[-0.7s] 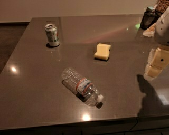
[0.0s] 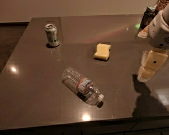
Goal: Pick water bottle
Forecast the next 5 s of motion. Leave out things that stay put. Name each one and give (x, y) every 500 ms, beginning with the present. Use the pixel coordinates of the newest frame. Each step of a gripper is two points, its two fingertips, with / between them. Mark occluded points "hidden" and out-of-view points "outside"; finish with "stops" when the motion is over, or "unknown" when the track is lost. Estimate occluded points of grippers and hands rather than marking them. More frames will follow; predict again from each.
clear plastic water bottle: (83, 86) (83, 86) (83, 86) (83, 86) (83, 86) (83, 86) (82, 83) (83, 77) (84, 70) (84, 61) (82, 55)
robot gripper: (142, 80)/(140, 35) (124, 84)/(126, 41) (107, 88)/(111, 46) (94, 92)/(100, 51) (88, 95)/(96, 57) (83, 98)/(92, 63) (82, 94)/(89, 72) (84, 88)/(88, 77) (87, 80)/(90, 69) (89, 71)/(91, 60) (89, 66)/(91, 54)

